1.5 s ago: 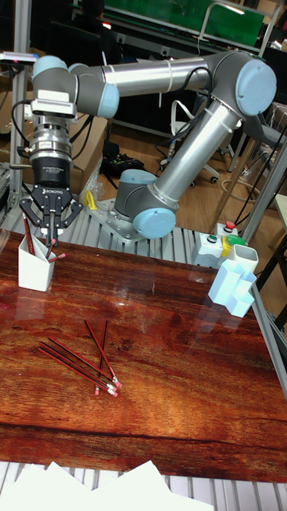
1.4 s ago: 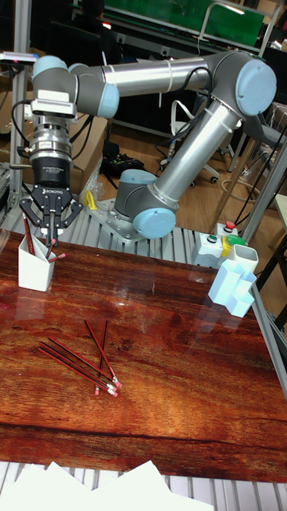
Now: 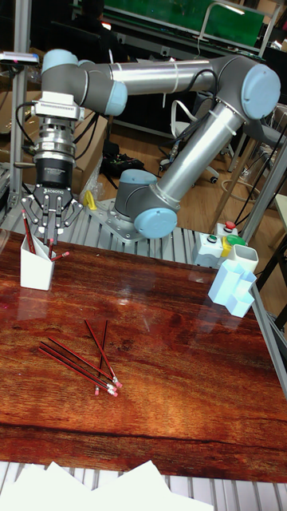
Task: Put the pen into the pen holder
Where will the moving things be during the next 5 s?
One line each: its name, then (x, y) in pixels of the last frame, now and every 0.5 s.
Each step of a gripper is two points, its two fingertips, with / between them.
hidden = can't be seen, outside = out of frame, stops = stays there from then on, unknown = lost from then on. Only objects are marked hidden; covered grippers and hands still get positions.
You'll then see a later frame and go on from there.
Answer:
black two-finger gripper: (46, 244)/(56, 244) (41, 233)/(48, 233) (36, 222)/(41, 222) (32, 213)/(35, 213) (40, 214)/(44, 214) (48, 214)/(52, 215) (55, 214)/(59, 215) (62, 214)/(65, 215) (59, 225)/(62, 226) (56, 236)/(59, 237) (56, 245)/(60, 245)

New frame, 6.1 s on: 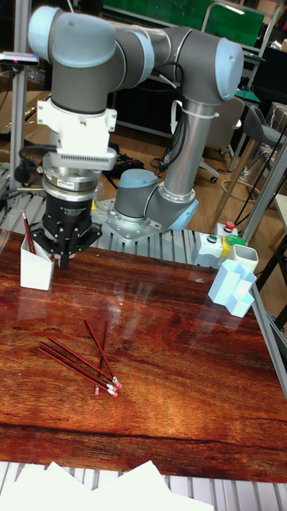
black two-finger gripper: (61, 269)/(65, 269) (76, 281)/(85, 280) (96, 301)/(108, 300) (118, 327)/(129, 325) (117, 335)/(128, 332) (115, 342)/(127, 339) (111, 339)/(123, 337) (107, 337)/(118, 334) (103, 336)/(114, 333) (101, 342)/(113, 339) (100, 348)/(111, 345)

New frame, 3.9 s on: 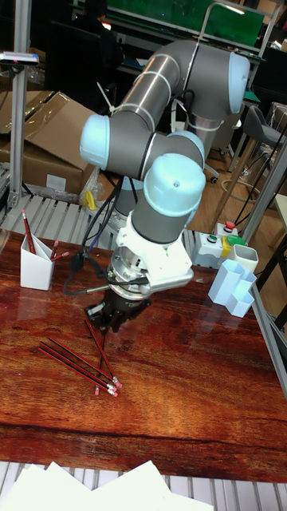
black two-finger gripper: (104, 335)/(115, 331) (102, 341)/(113, 338) (100, 347)/(111, 344) (99, 352)/(110, 349) (99, 355)/(110, 352) (98, 358)/(109, 354) (98, 360)/(109, 356) (98, 359)/(109, 356) (98, 359)/(109, 355) (98, 358)/(108, 355) (99, 356)/(108, 353)

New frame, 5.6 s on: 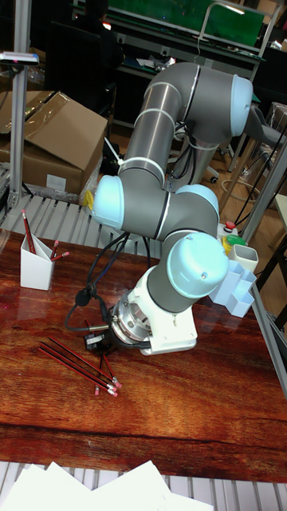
red pencil with pink eraser: (103, 353) (104, 346) (104, 339) (105, 326) (105, 311) (105, 296) (99, 269) (92, 254) (86, 248) (81, 244) (77, 240)
black two-finger gripper: (101, 356)/(106, 354) (102, 349)/(107, 347) (103, 342)/(107, 340) (103, 330)/(108, 328) (104, 316)/(110, 314) (104, 302)/(111, 300) (97, 273)/(104, 272) (90, 256)/(96, 255) (83, 250)/(90, 248) (79, 245)/(85, 244) (74, 241)/(81, 240)

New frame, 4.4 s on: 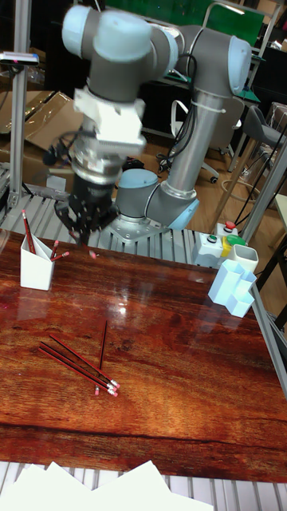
red pencil with pink eraser: (82, 245) (78, 241) (74, 237) (71, 233) (65, 237) (59, 240) (56, 242) (53, 243) (51, 243) (48, 243) (46, 244)
black two-finger gripper: (79, 246)/(86, 244) (75, 242)/(82, 241) (71, 238)/(78, 237) (68, 235)/(74, 234) (62, 238)/(69, 237) (56, 241)/(63, 240) (53, 242)/(60, 242) (50, 242)/(57, 242) (48, 242)/(56, 242) (46, 241)/(54, 241) (44, 240)/(52, 240)

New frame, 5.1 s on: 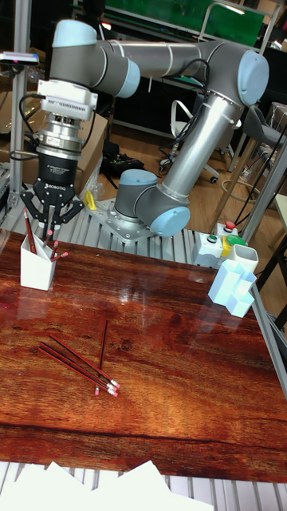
red pencil with pink eraser: (45, 244) (47, 245) (49, 247) (48, 251) (47, 254) (48, 256) (51, 257) stops
black two-finger gripper: (44, 240)/(51, 240) (46, 241)/(53, 241) (48, 242)/(55, 242) (47, 247)/(54, 247) (47, 250)/(54, 251) (47, 250)/(55, 250) (45, 244)/(57, 245) (51, 240)/(61, 241) (59, 236)/(65, 236) (66, 232)/(70, 232) (68, 229)/(71, 229)

